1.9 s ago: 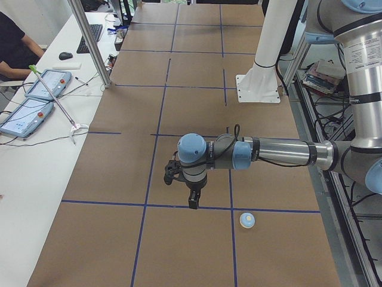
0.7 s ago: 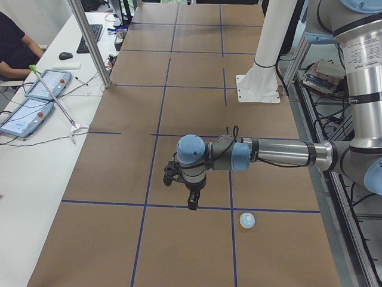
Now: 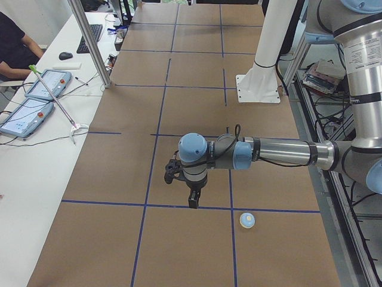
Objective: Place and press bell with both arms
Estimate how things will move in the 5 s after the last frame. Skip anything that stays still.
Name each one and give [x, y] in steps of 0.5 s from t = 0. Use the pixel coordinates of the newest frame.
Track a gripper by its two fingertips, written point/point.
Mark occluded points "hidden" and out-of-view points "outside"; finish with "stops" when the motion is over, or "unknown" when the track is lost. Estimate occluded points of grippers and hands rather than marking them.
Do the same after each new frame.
robot's left gripper: [195, 204]/[200, 184] [192, 204]/[198, 184] [200, 211]/[204, 191] [215, 221]/[218, 201] [231, 228]/[234, 209] [239, 231]/[243, 212] [241, 229]/[247, 211] [243, 229]/[249, 211] [243, 229]/[250, 211] [244, 228]/[250, 212] [243, 224]/[247, 212]

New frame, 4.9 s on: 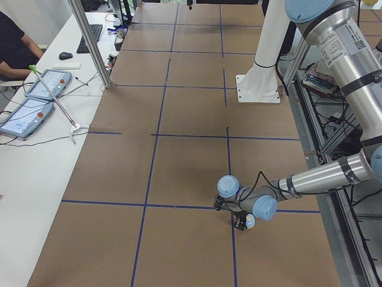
small blue bell: [247, 221] hidden hidden hidden [186, 90] [178, 78] [180, 80] [181, 82] [182, 85] stops
robot's left gripper: [244, 227]/[249, 214] [234, 201]/[238, 189] [209, 153]/[211, 141] [196, 113]/[197, 103] [185, 96]/[186, 87] [178, 83]/[178, 76] [180, 87]/[181, 81] [183, 88]/[184, 82] [182, 88]/[183, 82] [179, 87]/[180, 78] [172, 83]/[173, 72]

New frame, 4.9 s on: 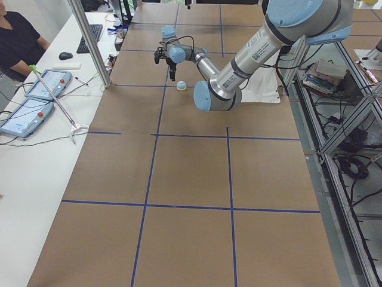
robot's left gripper: [174, 82]/[175, 72] [170, 91]/[171, 79] [171, 110]/[174, 98] [172, 118]/[175, 105] [173, 119]/[176, 106] [173, 119]/[176, 106] [173, 118]/[176, 105] [173, 117]/[176, 104] [175, 121]/[178, 108] [175, 132]/[181, 119] [170, 160]/[179, 145]
robot's right gripper: [189, 10]/[187, 7] [183, 21]/[181, 18] [175, 45]/[175, 43] [178, 65]/[178, 65] [178, 75]/[178, 75] [179, 81]/[179, 81] [180, 84]/[180, 84] [178, 72]/[178, 72] [174, 47]/[174, 46] [173, 23]/[173, 20] [180, 9]/[178, 5]

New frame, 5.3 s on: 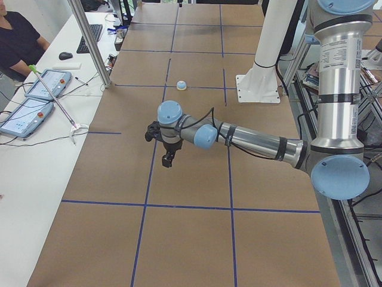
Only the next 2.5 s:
robot's left gripper: [169, 179]/[178, 162] [170, 198]/[177, 178] [172, 200]/[179, 181] [172, 199]/[177, 179] [175, 205]/[176, 183] [175, 210]/[176, 188]

